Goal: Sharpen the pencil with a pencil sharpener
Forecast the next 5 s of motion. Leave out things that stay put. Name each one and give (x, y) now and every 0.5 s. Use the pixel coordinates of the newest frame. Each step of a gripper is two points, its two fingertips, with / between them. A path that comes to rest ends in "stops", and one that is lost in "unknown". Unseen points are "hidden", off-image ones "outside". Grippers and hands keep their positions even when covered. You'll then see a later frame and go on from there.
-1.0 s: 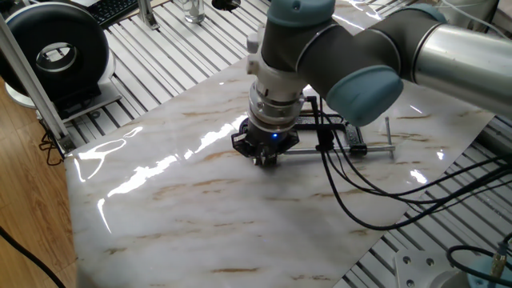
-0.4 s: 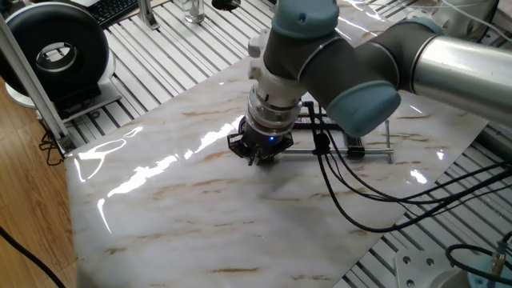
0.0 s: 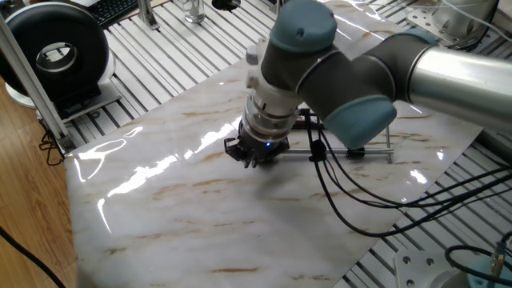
pencil sharpener crank handle: (252, 163) (251, 166) (252, 170) (256, 174) (263, 175) stops
gripper: (250, 164)/(251, 164) (248, 168)/(248, 168) (250, 171)/(250, 171) (254, 173)/(255, 173) (262, 176)/(263, 176) (262, 175)/(263, 175) (262, 174)/(263, 174) (263, 173)/(264, 173) (265, 175)/(265, 175) (262, 174)/(268, 174) (260, 173)/(268, 172)

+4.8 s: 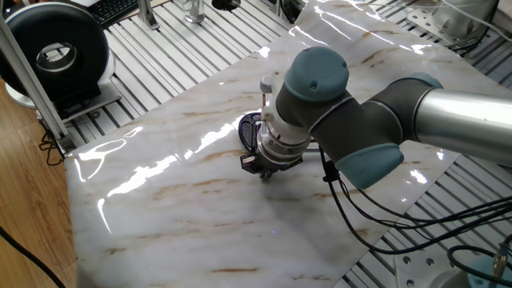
pencil sharpener crank handle: (265, 174) (265, 174) (265, 173) (265, 170) (265, 167) stops
gripper: (260, 173)/(268, 173) (261, 172)/(268, 172) (259, 172)/(268, 171) (260, 171)/(270, 171) (262, 170)/(271, 170) (272, 167)/(274, 167) (280, 159)/(280, 159) (287, 142)/(287, 142) (275, 132)/(275, 132) (271, 129)/(272, 129) (272, 127)/(272, 127)

